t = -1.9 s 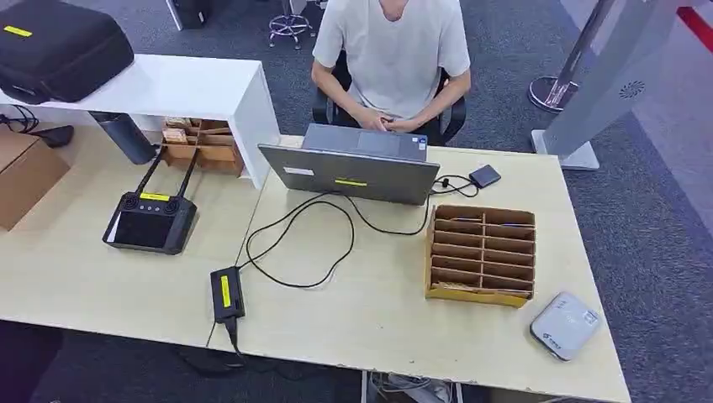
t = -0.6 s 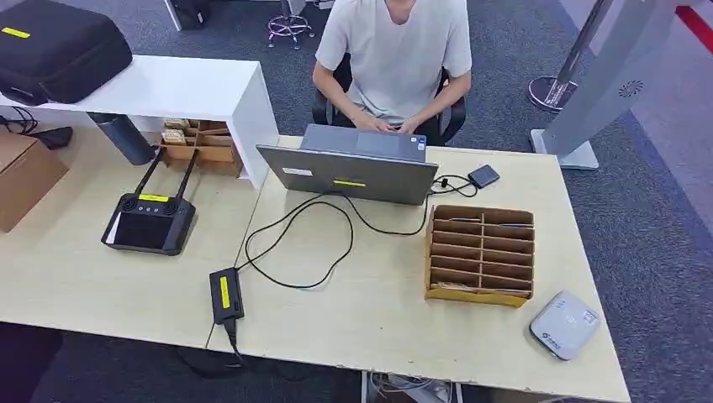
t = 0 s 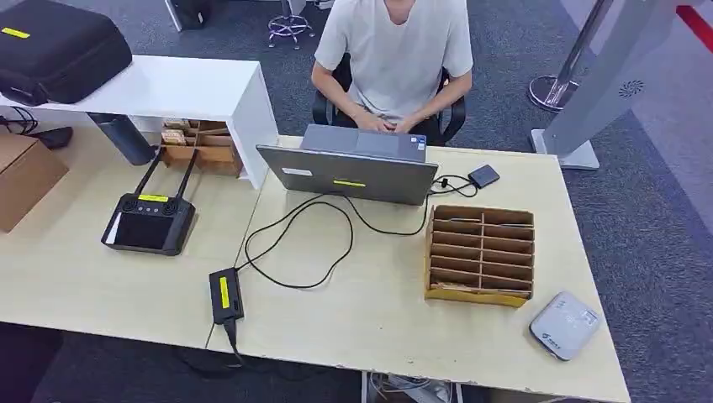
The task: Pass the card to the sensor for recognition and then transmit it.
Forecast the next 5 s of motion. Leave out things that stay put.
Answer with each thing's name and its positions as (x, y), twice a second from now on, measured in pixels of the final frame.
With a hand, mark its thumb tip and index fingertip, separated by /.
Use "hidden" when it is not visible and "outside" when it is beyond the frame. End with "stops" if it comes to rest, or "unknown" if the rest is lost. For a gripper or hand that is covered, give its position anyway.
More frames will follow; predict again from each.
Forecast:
tan card: hidden hidden hidden hidden hidden hidden hidden (421, 116) (457, 141) (457, 133) (456, 124)
robot hand: outside outside outside outside outside (448, 141)/(437, 82) (451, 141)/(440, 84) (456, 140)/(445, 82) (459, 138)/(450, 88) (461, 134)/(455, 103) (462, 128)/(460, 114)
human hand on the left: (392, 126)/(387, 134) (392, 125)/(386, 134) (391, 125)/(385, 134) (391, 125)/(384, 134) (392, 125)/(385, 134) (392, 126)/(385, 134) (397, 116)/(392, 123) (426, 114)/(421, 123) (459, 136)/(450, 146) (451, 127)/(448, 141) (441, 111)/(444, 132)
human hand on the right: (393, 128)/(394, 136) (392, 128)/(394, 135) (392, 127)/(393, 135) (391, 127)/(392, 135) (392, 127)/(393, 135) (392, 128)/(394, 136) (404, 130)/(407, 138) (416, 132)/(421, 141) outside (434, 103)/(433, 113) (426, 124)/(423, 134)

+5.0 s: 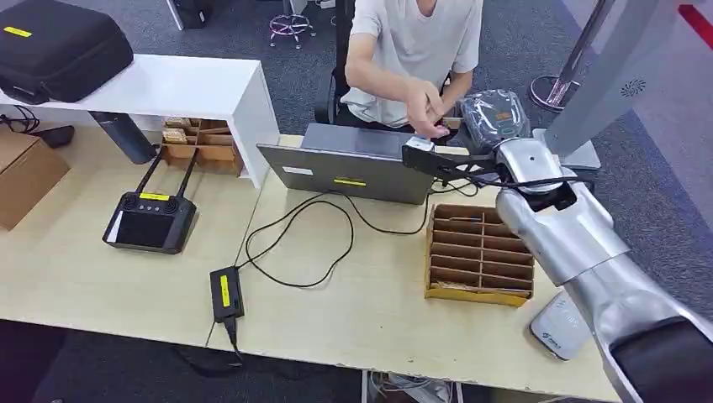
tan card: (456, 124) (483, 116) (553, 106) (617, 113) (623, 134) (629, 173) (635, 224) (641, 276) (631, 301) (608, 315) (592, 330)
robot hand: (462, 128)/(460, 114) (489, 121)/(485, 106) (560, 111)/(558, 96) (625, 118)/(622, 100) (631, 139)/(622, 117) (637, 178)/(625, 155) (643, 229)/(629, 206) (649, 280)/(633, 258) (638, 307)/(622, 284) (617, 320)/(600, 297) (600, 335)/(583, 313)
human hand on the left: (441, 111)/(444, 132) (397, 111)/(401, 113) (390, 126)/(385, 134) stops
human hand on the right: (426, 124)/(423, 134) (404, 128)/(407, 136) (390, 126)/(392, 134) stops

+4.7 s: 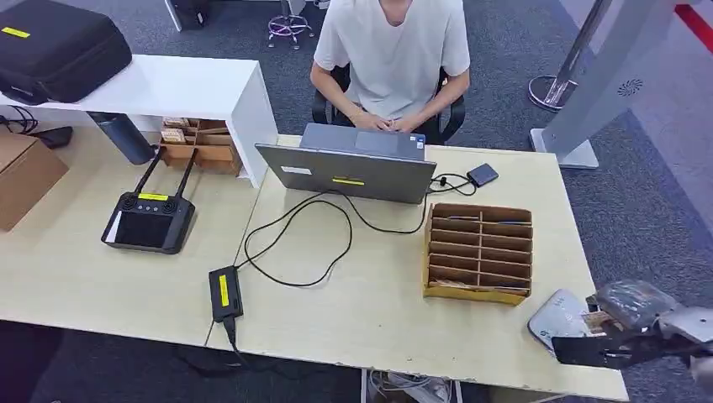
tan card: (599, 322) (587, 336) (593, 293) (599, 249) (604, 149) (579, 113) (554, 106) (510, 99) (391, 124) hidden hidden
robot hand: (608, 326)/(590, 304) (594, 341)/(578, 318) (600, 298)/(587, 277) (606, 256)/(596, 235) (609, 156)/(602, 137) (589, 122)/(583, 102) (565, 115)/(560, 93) (547, 132)/(547, 63) (546, 134)/(539, 65) (527, 155)/(520, 70) (525, 208)/(520, 126)
human hand on the left: (390, 122)/(385, 131) (389, 122)/(384, 131) (388, 123)/(383, 131) (388, 123)/(381, 131) (382, 124)/(377, 131) (380, 124)/(375, 132) (388, 126)/(381, 132) (388, 126)/(381, 132) (379, 122)/(373, 131) (375, 124)/(369, 132) (383, 125)/(376, 132)
human hand on the right: (385, 125)/(389, 132) (387, 125)/(389, 132) (389, 126)/(391, 133) (391, 127)/(393, 133) (384, 125)/(391, 132) (469, 111)/(482, 119) (554, 97)/(553, 112) (524, 97)/(520, 108) (391, 119)/(392, 128) (393, 128)/(399, 134) (385, 126)/(391, 132)

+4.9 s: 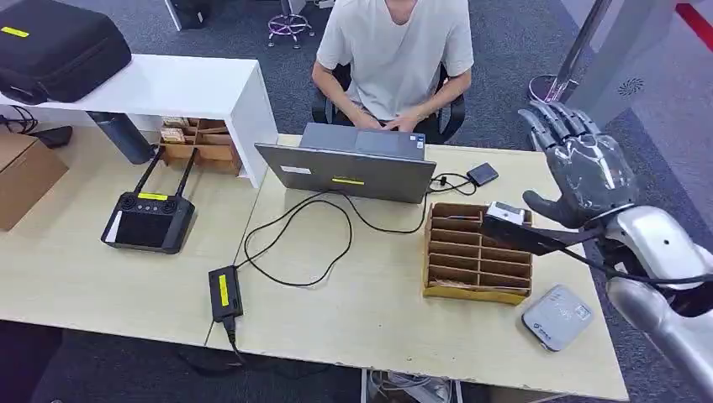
robot hand: (526, 195)/(521, 111) (520, 258)/(517, 183) (522, 289)/(522, 211) (512, 322)/(517, 245) (499, 340)/(511, 264) (496, 335)/(515, 262) (497, 319)/(521, 253) (495, 306)/(520, 239) (492, 312)/(516, 247) (498, 319)/(521, 256) (500, 319)/(524, 257)
human hand on the right: (384, 126)/(391, 132) (385, 125)/(391, 131) (385, 51)/(381, 57) outside outside outside outside outside outside outside outside

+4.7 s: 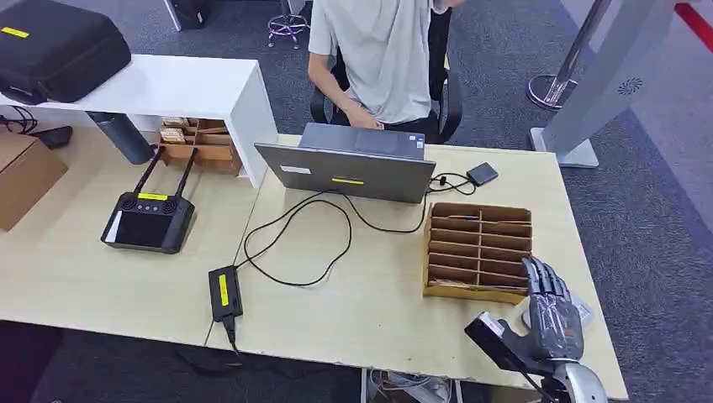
robot hand: (500, 322)/(524, 259) (499, 318)/(524, 255) (498, 314)/(525, 251) (487, 291)/(502, 228) (483, 282)/(492, 219) (493, 286)/(499, 224) (498, 288)/(505, 225) (500, 287)/(507, 226) (501, 287)/(508, 227) (506, 289)/(513, 231) (510, 289)/(515, 236)

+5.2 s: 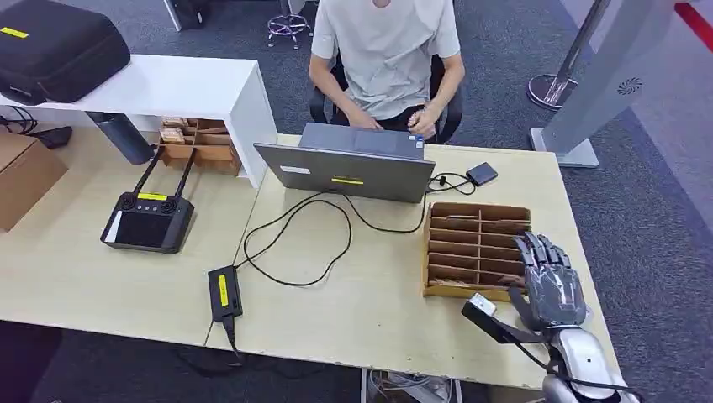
robot hand: (511, 289)/(516, 238) (513, 288)/(517, 242) (515, 286)/(518, 246) (513, 294)/(521, 233) (511, 296)/(519, 233) (512, 289)/(517, 243) (515, 281)/(516, 259) (515, 281)/(517, 254) (511, 286)/(519, 236) (510, 289)/(520, 229) (510, 289)/(520, 228)
human hand on the left: (381, 126)/(374, 132) (381, 121)/(376, 130) (381, 117)/(377, 127) (381, 116)/(378, 127) (381, 116)/(379, 127) (381, 116)/(379, 127) (382, 117)/(378, 128) (383, 123)/(376, 132) (367, 127)/(361, 134) (357, 127)/(351, 134) (355, 127)/(350, 134)
human hand on the right: (410, 121)/(411, 132) (396, 120)/(402, 131) (383, 118)/(394, 129) (380, 118)/(392, 129) (380, 118)/(392, 129) (380, 118)/(392, 129) (402, 106)/(406, 118) (465, 109)/(461, 124) (523, 188)/(527, 206) (534, 250)/(549, 264) (522, 274)/(545, 279)

